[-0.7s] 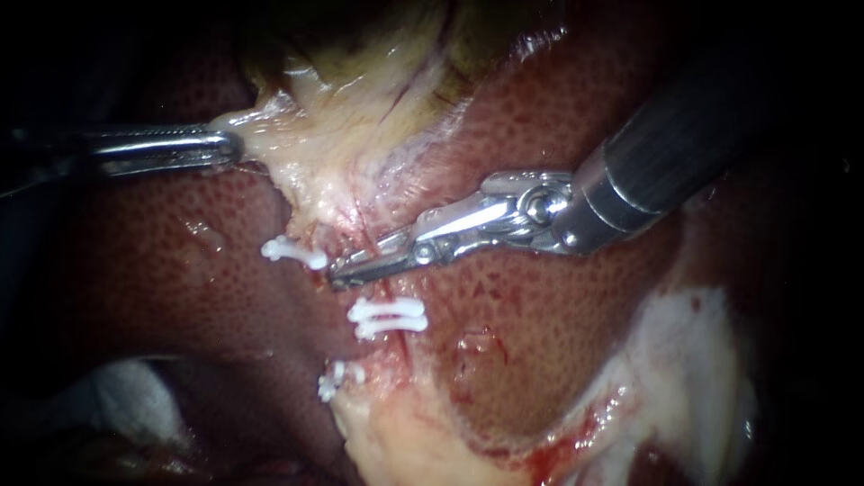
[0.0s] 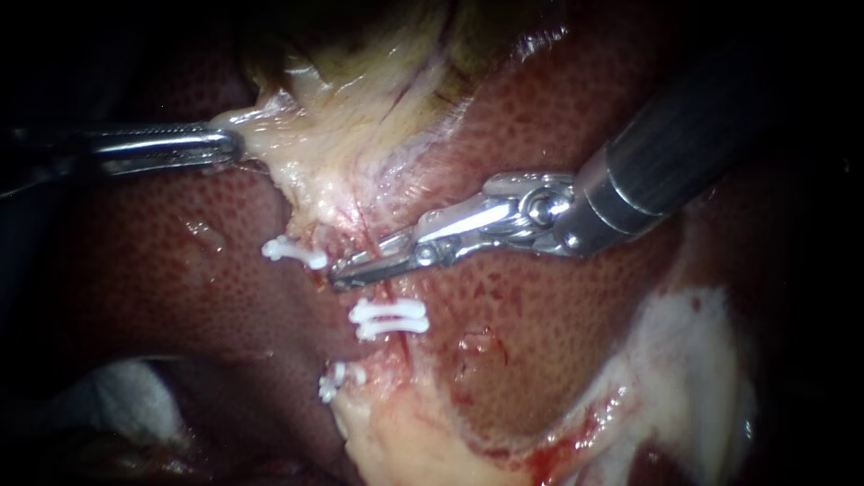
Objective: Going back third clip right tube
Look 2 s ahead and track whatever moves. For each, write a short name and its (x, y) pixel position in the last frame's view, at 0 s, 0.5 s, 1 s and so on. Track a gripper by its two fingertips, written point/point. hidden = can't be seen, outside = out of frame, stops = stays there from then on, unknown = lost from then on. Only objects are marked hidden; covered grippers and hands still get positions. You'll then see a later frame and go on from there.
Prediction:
right gripper: (332, 271)/(333, 285) (366, 231)/(340, 285) (419, 234)/(405, 296) (473, 237)/(470, 307) (505, 239)/(509, 313)

